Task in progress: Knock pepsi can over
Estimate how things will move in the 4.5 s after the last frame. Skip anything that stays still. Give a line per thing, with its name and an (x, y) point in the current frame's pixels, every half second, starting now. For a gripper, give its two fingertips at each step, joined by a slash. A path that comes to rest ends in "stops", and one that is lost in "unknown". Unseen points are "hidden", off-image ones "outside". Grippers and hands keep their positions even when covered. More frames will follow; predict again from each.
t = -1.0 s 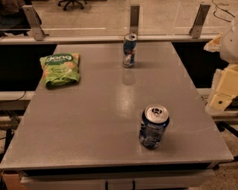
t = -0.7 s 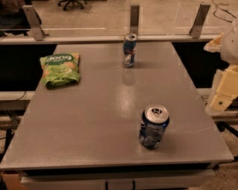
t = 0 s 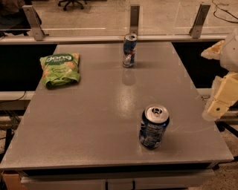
blue Pepsi can: (154, 127) (154, 127) (154, 127) (154, 127) (149, 125) (131, 117) (107, 110) (102, 108) (103, 105) (103, 105)
robot gripper: (202, 55)/(206, 117) (194, 71)/(198, 131) (180, 81)/(184, 139) (163, 86)/(166, 145) (146, 88)/(149, 146) (127, 78)/(127, 134) (106, 63)/(102, 117) (106, 60)/(101, 112) (125, 55)/(120, 108) (167, 44)/(162, 96)

